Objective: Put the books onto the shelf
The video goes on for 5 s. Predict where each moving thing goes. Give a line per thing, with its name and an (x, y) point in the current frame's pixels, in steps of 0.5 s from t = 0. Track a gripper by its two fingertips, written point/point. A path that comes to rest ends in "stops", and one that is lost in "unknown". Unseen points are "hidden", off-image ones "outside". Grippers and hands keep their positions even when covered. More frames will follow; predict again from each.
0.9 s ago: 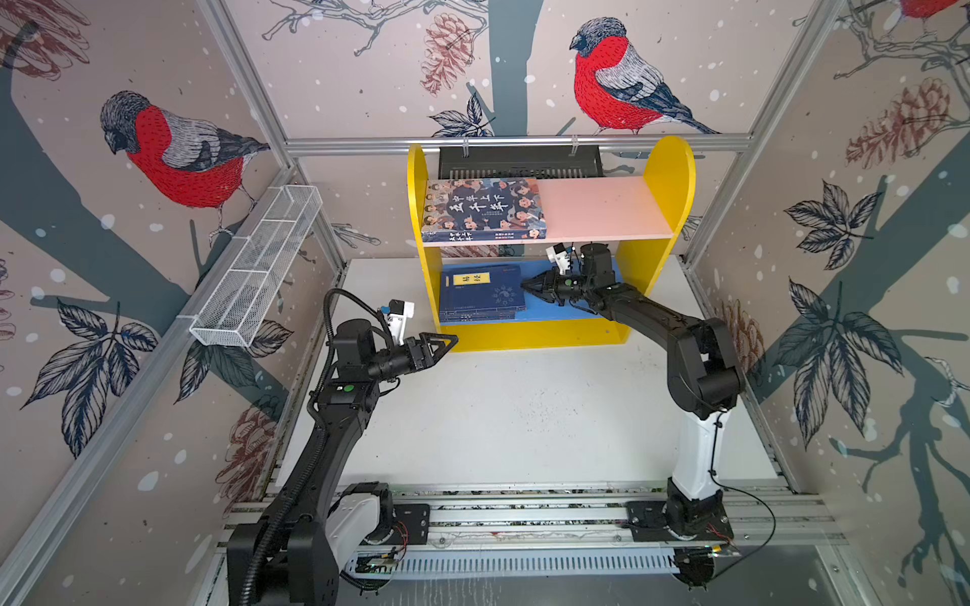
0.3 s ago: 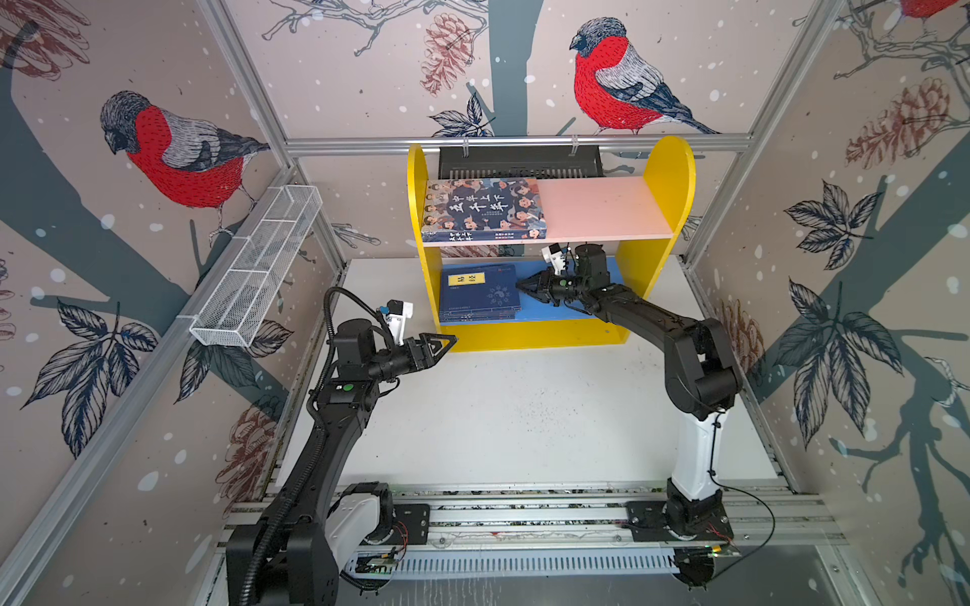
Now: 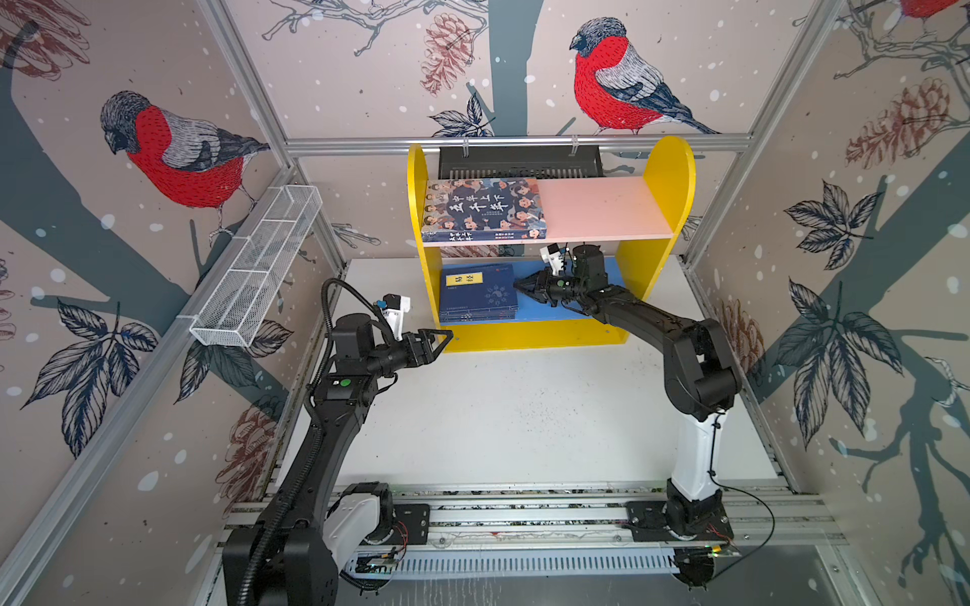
robot's left gripper: (435, 337)/(451, 334) (412, 332)/(435, 336) (417, 327)/(440, 333) (417, 321)/(440, 328) (417, 320)/(440, 325) (411, 336)/(437, 338) (396, 346)/(431, 345) (388, 361)/(423, 357) (375, 359)/(409, 353) (367, 353)/(402, 347) (372, 357)/(408, 354)
robot's right gripper: (517, 285)/(517, 286) (516, 286)/(517, 288) (513, 287)/(514, 288) (513, 284)/(514, 286) (513, 281)/(517, 286) (525, 283)/(531, 289) (533, 312)/(542, 317) (561, 334)/(591, 335) (636, 331)/(672, 342) (668, 351)/(704, 368) (669, 337)/(706, 352)

